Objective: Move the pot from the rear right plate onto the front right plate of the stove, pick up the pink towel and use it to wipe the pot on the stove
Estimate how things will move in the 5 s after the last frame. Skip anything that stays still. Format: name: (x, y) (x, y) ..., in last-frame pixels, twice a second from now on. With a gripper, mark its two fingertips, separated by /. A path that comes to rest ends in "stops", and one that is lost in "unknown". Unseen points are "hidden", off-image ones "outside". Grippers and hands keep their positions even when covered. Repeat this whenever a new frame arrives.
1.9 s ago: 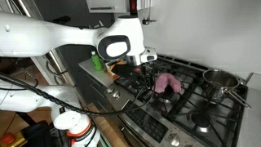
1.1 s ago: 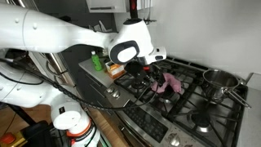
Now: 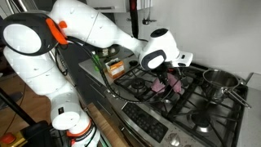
steel pot: (221, 86) (221, 86) (221, 86) (221, 86) (221, 86) (221, 86) (221, 86) (222, 87) (222, 87) (222, 91) (221, 97)
gripper: (186, 86)/(179, 76) (195, 88)/(193, 75) (203, 89)/(203, 76) (210, 89)/(209, 76) (213, 90)/(211, 77) (214, 91)/(213, 79) (214, 92)/(213, 86) (217, 92)/(217, 90) (218, 93)/(218, 92) (216, 96)/(216, 95) (214, 98)/(214, 97)

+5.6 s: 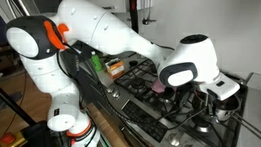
steel pot: (219, 105) (216, 108) (213, 111) stops
gripper: (215, 116)/(214, 114) (209, 124)/(209, 122) (209, 125)/(210, 120) (216, 114)/(215, 99) (197, 89)/(195, 76) (175, 83)/(172, 73) (169, 86)/(165, 77) (170, 80)/(166, 71) (169, 77)/(165, 68) (168, 80)/(165, 75) (172, 77)/(172, 76)

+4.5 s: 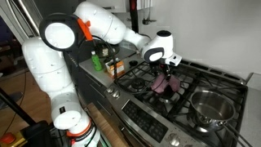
pink towel: (166, 83) (170, 83) (176, 81) (174, 81) (174, 85) (173, 84) (171, 82) (177, 77) (184, 78) (194, 90) (204, 102)
gripper: (168, 80)/(165, 75) (172, 78)/(171, 76) (179, 73)/(178, 71) (181, 71)/(181, 69) (179, 78)/(179, 76) (176, 77)/(176, 75) (173, 73)/(173, 71) (177, 69)/(177, 67) (188, 62)/(188, 60) (203, 73)/(202, 71) (207, 89)/(206, 87)

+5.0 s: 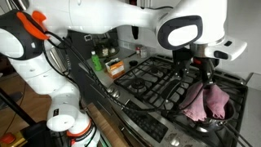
steel pot: (213, 111) (213, 111) (213, 111) (213, 111) (212, 110) (210, 109) (209, 108) stops
pink towel: (204, 102) (218, 111) (225, 114) (221, 104) (214, 98) (206, 96) (198, 93) (219, 116) (235, 118) (235, 106) (219, 94)
gripper: (207, 89)/(206, 87) (229, 101)/(227, 98) (239, 101)/(238, 98) (222, 91)/(222, 89) (209, 86)/(209, 84) (208, 84)/(208, 82) (202, 81)/(202, 78) (226, 103)/(224, 100) (248, 104)/(246, 101) (236, 93)/(236, 90) (224, 81)/(225, 79)

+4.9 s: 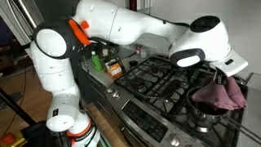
pink towel: (220, 95) (211, 89) (214, 95) (219, 102) (222, 102) (225, 100) (218, 94) (209, 91) (211, 101) (224, 113) (231, 105)
gripper: (226, 82)/(226, 80) (211, 78)/(212, 75) (203, 79)/(203, 76) (216, 89)/(215, 86) (240, 90)/(238, 88) (231, 89)/(231, 87) (216, 84)/(216, 81) (205, 81)/(205, 79) (208, 88)/(208, 85) (231, 102)/(230, 99) (243, 94)/(243, 92)

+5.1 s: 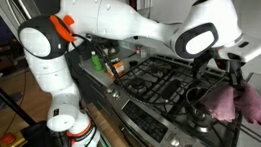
pink towel: (232, 103) (230, 72) (247, 76) (254, 93) (258, 107) (258, 114) (258, 119) (252, 129) (248, 136) stops
gripper: (242, 91)/(242, 88) (238, 56)/(237, 54) outside outside outside outside outside outside outside (259, 98)/outside (220, 86)/(228, 72)

